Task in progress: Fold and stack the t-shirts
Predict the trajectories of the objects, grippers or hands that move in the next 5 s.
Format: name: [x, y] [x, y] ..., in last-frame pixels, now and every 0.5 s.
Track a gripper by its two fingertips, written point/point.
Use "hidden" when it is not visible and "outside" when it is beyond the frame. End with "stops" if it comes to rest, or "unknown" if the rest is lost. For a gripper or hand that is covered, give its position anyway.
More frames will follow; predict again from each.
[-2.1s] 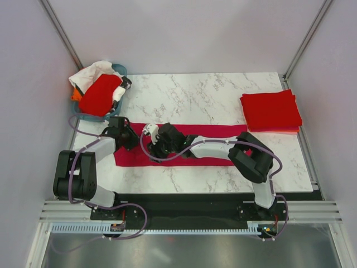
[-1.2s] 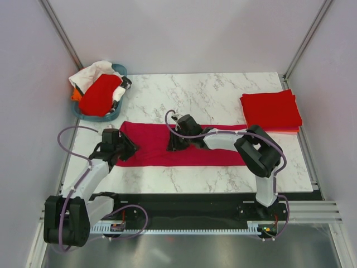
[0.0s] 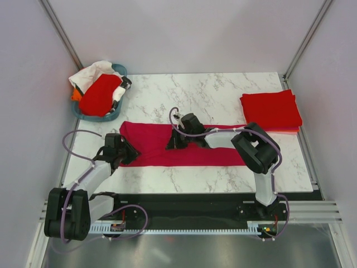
robot's left gripper: [137, 156]/[140, 153] [141, 155]/[143, 154] [142, 156]/[143, 155] [142, 157]/[144, 155] [143, 157]/[143, 157] [144, 158]/[144, 158] [143, 156]/[143, 156] [142, 157]/[144, 155] [135, 151]/[138, 148] [134, 144]/[134, 144] [137, 141]/[137, 141]
robot's right gripper: [167, 148]/[167, 148] [168, 150]/[168, 150] [169, 150]/[169, 150] [169, 149]/[169, 149] [169, 150]/[169, 150] [170, 150]/[170, 150] [171, 151]/[171, 151] [170, 152]/[173, 153] [175, 148]/[178, 149] [194, 139]/[194, 139] [223, 144]/[223, 144]

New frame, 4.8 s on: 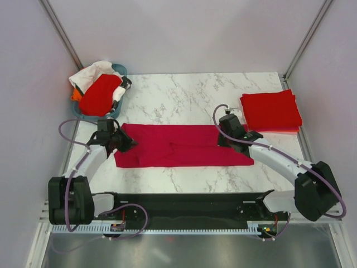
crimson t-shirt: [184, 146] [184, 145] [183, 144] [183, 144] [185, 145] [187, 144] [186, 144] [186, 144] [186, 143] [189, 136] [191, 133]
robot's left gripper: [137, 143]/[137, 143] [142, 137]/[142, 137] [149, 130]/[149, 130] [160, 114]/[160, 114] [194, 107]/[194, 107] [192, 103]/[192, 103] [174, 103]/[183, 100] [158, 127]/[169, 124] [157, 128]/[166, 124] [165, 116]/[170, 113] [169, 102]/[172, 100]
robot's right gripper: [219, 141]/[219, 141] [229, 153]/[229, 153] [226, 157]/[226, 157] [204, 167]/[204, 167] [170, 175]/[170, 175] [196, 137]/[199, 137] [201, 119]/[207, 120] [197, 106]/[203, 109] [196, 102]/[196, 102] [204, 97]/[204, 97] [204, 91]/[205, 94]

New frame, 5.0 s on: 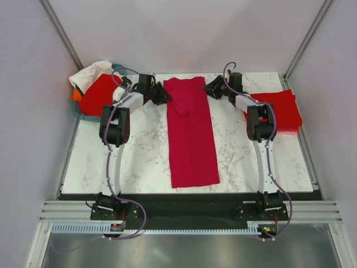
crimson t-shirt: [191, 133] [191, 133] [191, 133] [191, 133] [191, 133] [191, 133] [191, 133] [191, 133] [190, 127] [189, 119] [189, 115]
robot's left gripper: [168, 102]/[172, 99] [160, 111]/[168, 105] [153, 148]/[167, 144] [155, 162]/[167, 158] [167, 184]/[176, 182] [169, 187]/[177, 185] [169, 187]/[176, 185] [173, 184]/[174, 184] [173, 181]/[173, 181] [169, 146]/[169, 146] [168, 125]/[168, 125]
robot's right gripper: [203, 90]/[206, 93] [210, 102]/[215, 107] [214, 142]/[220, 144] [218, 167]/[224, 169] [218, 179]/[222, 179] [219, 181]/[221, 182] [218, 182]/[218, 182] [217, 182]/[217, 182] [215, 183]/[215, 183] [205, 140]/[205, 140] [210, 125]/[210, 125]

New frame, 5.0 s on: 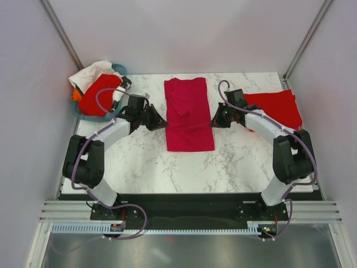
crimson t-shirt: [189, 115] [190, 113] [189, 112] [189, 111] [189, 111] [189, 111] [189, 111] [189, 111] [189, 116] [191, 124] [192, 123]
robot's left gripper: [168, 125]/[168, 125] [171, 124]/[171, 124] [170, 119]/[170, 119] [168, 115]/[172, 111] [162, 125]/[170, 118] [164, 144]/[170, 140] [168, 142]/[173, 140] [169, 145]/[173, 143] [168, 147]/[168, 147] [166, 154]/[166, 154] [169, 139]/[169, 139]
robot's right gripper: [210, 125]/[210, 125] [214, 118]/[214, 118] [211, 114]/[211, 114] [209, 108]/[213, 110] [212, 120]/[219, 124] [215, 136]/[220, 138] [215, 139]/[215, 139] [214, 139]/[214, 139] [214, 144]/[214, 144] [217, 147]/[217, 147] [217, 131]/[217, 131]

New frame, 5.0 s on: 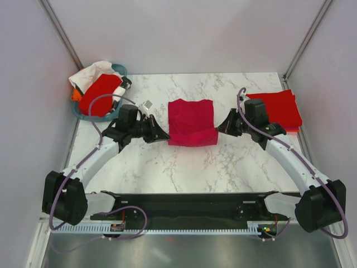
crimson t-shirt: [192, 123] [191, 122] [191, 120] [191, 119] stops
robot's left gripper: [169, 137]/[169, 137] [168, 122]/[168, 122] [169, 108]/[169, 108] [167, 103]/[176, 96] [165, 109]/[173, 104] [168, 111]/[174, 107] [171, 108]/[174, 105] [167, 107]/[177, 100] [168, 104]/[175, 100] [173, 102]/[173, 102] [172, 102]/[172, 102]
robot's right gripper: [217, 129]/[217, 129] [216, 117]/[216, 117] [216, 104]/[216, 104] [210, 96]/[219, 101] [211, 102]/[217, 106] [210, 104]/[215, 107] [210, 102]/[212, 103] stops

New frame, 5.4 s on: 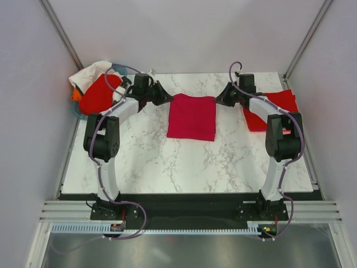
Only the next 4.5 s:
crimson t-shirt: [192, 117] [222, 106] [267, 100] [284, 107] [284, 109] [281, 107] [279, 107] [276, 107] [274, 107] [271, 107]
robot's left gripper: [173, 99]/[173, 99] [198, 96]/[198, 96] [255, 85]/[255, 85] [267, 104]/[267, 104] [268, 99]/[268, 99] [269, 94]/[269, 94] [263, 93]/[263, 93] [253, 92]/[253, 92] [235, 94]/[245, 89] [198, 86]/[212, 81]
robot's right gripper: [215, 101]/[215, 101] [244, 90]/[244, 90] [304, 77]/[304, 77] [318, 88]/[318, 88] [315, 90]/[315, 90] [315, 89]/[315, 89] [308, 86]/[308, 86] [298, 82]/[298, 82] [288, 79]/[296, 90] [268, 82]/[277, 91]

